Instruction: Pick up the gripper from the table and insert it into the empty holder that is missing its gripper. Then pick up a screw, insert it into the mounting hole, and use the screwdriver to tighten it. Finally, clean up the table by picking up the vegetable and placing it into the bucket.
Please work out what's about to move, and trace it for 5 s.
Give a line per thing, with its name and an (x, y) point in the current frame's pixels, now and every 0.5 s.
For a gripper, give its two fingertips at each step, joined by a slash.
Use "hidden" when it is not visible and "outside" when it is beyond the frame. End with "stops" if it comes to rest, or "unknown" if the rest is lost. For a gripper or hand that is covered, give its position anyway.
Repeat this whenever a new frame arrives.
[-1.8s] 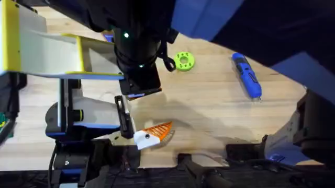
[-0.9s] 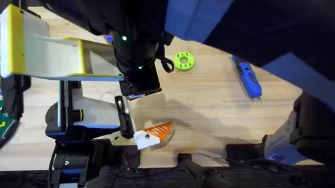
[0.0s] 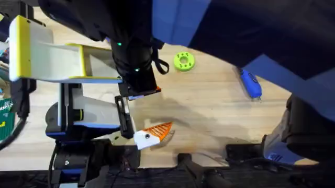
small black screw: hidden hidden hidden (135, 88) (135, 88) (135, 88) (136, 90) (137, 96) (139, 102) stops
robot's left gripper: (162, 91)/(172, 121) (162, 91)/(172, 121) (162, 91)/(172, 121) (162, 91)/(172, 121) (162, 91)/(172, 121) (162, 91)/(172, 121) (162, 91)/(172, 121) (164, 98)/(170, 114) (167, 106)/(167, 106) stops
robot's right gripper: (135, 88)/(135, 88) (135, 88)/(135, 88) (138, 99)/(134, 70) (148, 77)/(154, 48) (200, 60)/(222, 43) (244, 52)/(274, 48) (240, 54)/(268, 54) (240, 55)/(267, 54) (248, 54)/(277, 53) (240, 66)/(264, 62) (233, 71)/(254, 66)

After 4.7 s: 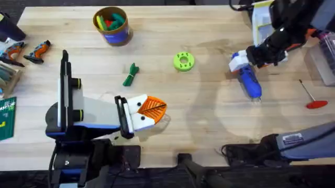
blue electric screwdriver: (247, 76) (247, 76) (247, 76) (247, 76) (247, 71) (252, 42) (234, 7) (208, 3) (177, 17) (148, 39) (135, 45)
robot's right gripper: (236, 71)/(258, 67) (233, 71)/(254, 66) (233, 72)/(253, 68) (238, 71)/(247, 69) (242, 70)/(242, 70) (251, 35)/(251, 35) outside outside outside (135, 19)/(135, 19) (122, 40)/(122, 40)

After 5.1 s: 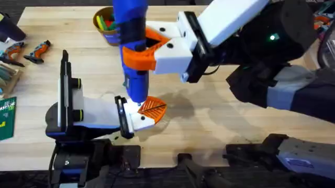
blue electric screwdriver: (133, 46) (130, 52) (130, 55) (130, 56) (130, 56) (129, 53) (128, 45) (147, 36) (195, 27) (225, 47) (226, 55)
robot's right gripper: (120, 43)/(120, 43) (117, 50)/(117, 50) (117, 54)/(117, 54) (117, 56)/(117, 56) (117, 56)/(117, 56) (118, 57)/(118, 57) (117, 57)/(117, 57) (115, 19)/(115, 19) (182, 7)/(182, 7) (217, 46)/(217, 46) (218, 60)/(220, 42)

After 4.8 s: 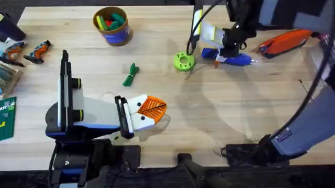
green toy vegetable bundle: (131, 75) (131, 75) (131, 75) (131, 75) (131, 75) (130, 74) (130, 72) (129, 70) (122, 39) (105, 12) (106, 22)
small black screw: (139, 104) (135, 88) (121, 77) hidden hidden hidden hidden hidden hidden hidden hidden
robot's left gripper: (167, 106)/(167, 106) (162, 91)/(172, 121) (149, 75)/(166, 98) (122, 50)/(147, 64) (96, 41)/(124, 46) (95, 61)/(123, 63) (120, 68)/(142, 74) (133, 75)/(133, 75) (125, 25)/(125, 25) (109, 5)/(109, 5) (96, 14)/(122, 15)
robot's right gripper: (218, 56)/(218, 56) (219, 55)/(224, 33) (237, 13)/outside (248, 12)/(285, 4) (233, 59)/(261, 55) stops

